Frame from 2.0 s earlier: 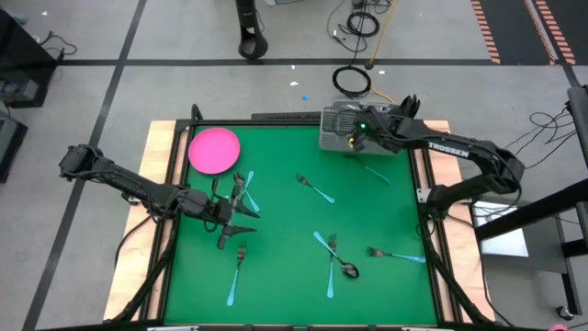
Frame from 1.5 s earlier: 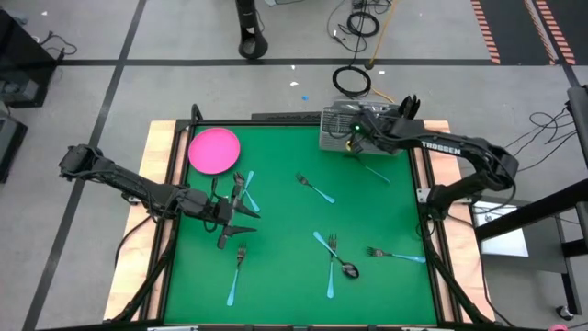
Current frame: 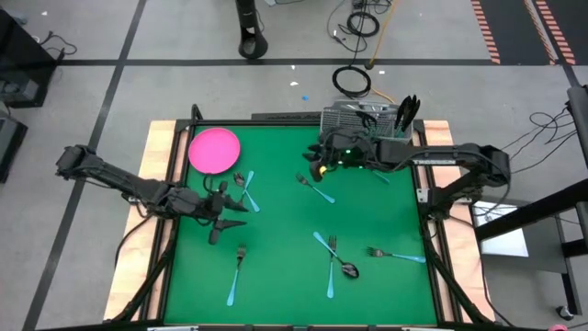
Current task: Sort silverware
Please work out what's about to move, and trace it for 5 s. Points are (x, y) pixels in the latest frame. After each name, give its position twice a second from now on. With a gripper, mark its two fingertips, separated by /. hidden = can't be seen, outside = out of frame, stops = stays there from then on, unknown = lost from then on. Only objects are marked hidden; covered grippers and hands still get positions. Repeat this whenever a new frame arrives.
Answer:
blue-handled spoon: (246, 191) (246, 191) (246, 191) (246, 191) (246, 192) (244, 191) (258, 176) (281, 154) (332, 123) (364, 108) (380, 111)
robot's left gripper: (248, 212)/(247, 223) (238, 201)/(237, 212) (237, 200)/(238, 211) (237, 200)/(238, 211) (238, 200)/(238, 211) (238, 200)/(238, 211) (237, 202)/(237, 213) (235, 208)/(235, 219) stops
robot's right gripper: (303, 154)/(307, 148) (268, 171)/(273, 165) (243, 190)/(247, 184) (245, 192)/(249, 185) (247, 194)/(251, 189) (252, 191)/(252, 191) (260, 175)/(260, 175) (283, 152)/(283, 152) (331, 125)/(331, 125) (364, 104)/(364, 104) (381, 113)/(381, 113)

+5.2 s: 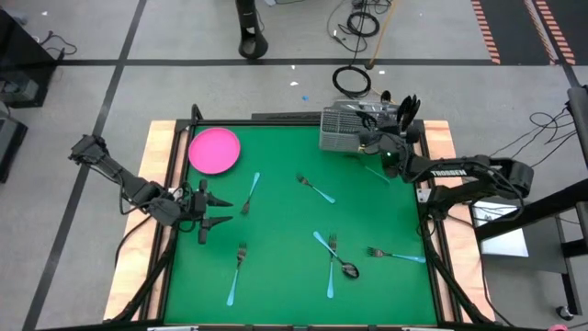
blue-handled spoon: (385, 114) (386, 110) (381, 111) (379, 124) stops
robot's right gripper: (385, 116)/(385, 116) (388, 111)/(388, 111) (382, 113)/(382, 113) (379, 114)/(384, 113) (374, 111)/(382, 110) (340, 122)/(348, 117) (313, 168)/(318, 161) (307, 218)/(310, 212) (314, 244)/(319, 238) (319, 257)/(323, 250) (331, 260)/(335, 253)

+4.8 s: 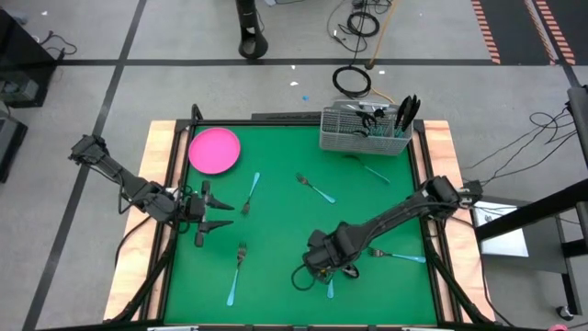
blue-handled spoon: (336, 256) (336, 256) (336, 256) (334, 253) (321, 241) (309, 218) (313, 161) (347, 119) (383, 104) (403, 111) (397, 114)
robot's left gripper: (234, 210)/(233, 222) (234, 210)/(233, 222) (234, 210)/(233, 222) (234, 210)/(233, 222) (234, 210)/(233, 222) (234, 210)/(233, 222) (234, 210)/(233, 222) (234, 208)/(234, 220) (234, 208)/(234, 220) (247, 193)/(248, 204) (257, 186)/(257, 197)
robot's right gripper: (328, 260)/(332, 252) (334, 259)/(338, 252) (335, 260)/(339, 253) (340, 258)/(341, 257) (338, 256)/(338, 256) (314, 220)/(314, 220) (319, 152)/(319, 152) (357, 102)/(357, 102) (390, 91)/(390, 91) (413, 107)/(413, 107) (404, 110)/(404, 110)

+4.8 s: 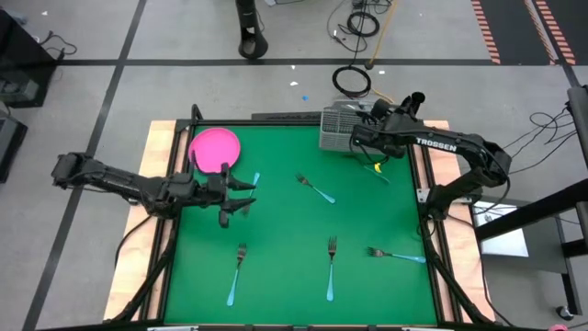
blue-handled spoon: (402, 112) (389, 117) (377, 123) (379, 126) hidden hidden hidden (389, 127) stops
robot's left gripper: (255, 188)/(256, 199) (258, 185)/(257, 196) (258, 186)/(258, 197) (258, 187)/(257, 198) (258, 187)/(257, 198) (258, 189)/(256, 201) (257, 196)/(254, 207) (246, 226)/(244, 237) (228, 258)/(231, 265) (229, 266)/(233, 274) (234, 262)/(239, 270)
robot's right gripper: (409, 107)/(409, 107) (396, 112)/(396, 112) (385, 121)/(384, 121) (385, 123)/(383, 122) (391, 110)/(383, 104) (357, 99)/(357, 90) (291, 142)/(294, 133) (270, 202)/(274, 191) (272, 231)/(277, 221) (287, 216)/(293, 208) (288, 221)/(292, 212)

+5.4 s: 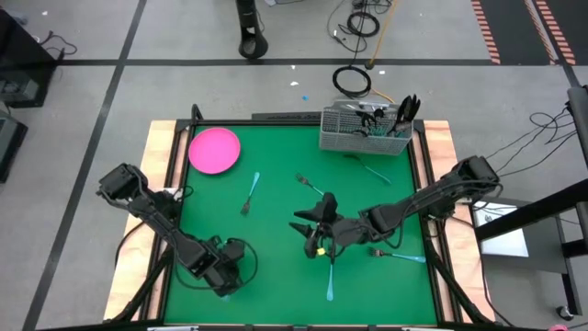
blue-handled fork: (234, 271) (241, 260) (251, 229) (249, 214) (267, 220) (270, 223) (274, 225) (281, 213) (298, 171) (321, 112) hidden
robot's left gripper: (233, 258)/(236, 264) (237, 257)/(237, 257) (247, 228)/(247, 228) (245, 212)/(246, 212) (265, 217)/(266, 217) (271, 224)/(271, 224) (277, 224)/(277, 225) (277, 220)/(279, 229) (254, 199)/(258, 212) (239, 181)/(241, 193) (243, 182)/(245, 194)
robot's right gripper: (290, 222)/(294, 214) (291, 223)/(295, 214) (291, 231)/(294, 222) (275, 221)/(280, 212) (270, 227)/(273, 217) (271, 221)/(276, 212) (274, 214)/(275, 213) (280, 207)/(280, 207) (294, 165)/(294, 165) (320, 98)/(320, 98) (338, 91)/(338, 91)

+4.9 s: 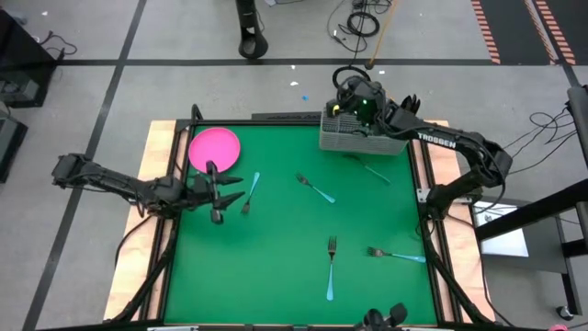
blue-handled fork: (396, 256) (396, 256) (396, 256) (396, 256) (396, 256) (396, 256) (396, 256) (396, 256) (396, 256) (392, 257) (381, 259)
robot's left gripper: (243, 181)/(244, 193) (244, 183)/(245, 195) (244, 183)/(245, 195) (244, 185)/(245, 196) (244, 185)/(245, 196) (246, 192)/(245, 204) stops
robot's right gripper: (339, 89)/(339, 89) (340, 109)/(340, 109) (342, 113)/(342, 113) (342, 111)/(349, 109) (331, 125)/(340, 120) (357, 222)/(363, 212) (383, 257)/(387, 246) (391, 261)/(395, 249) (389, 258)/(392, 247) (391, 259)/(392, 258) (376, 260)/(376, 260)

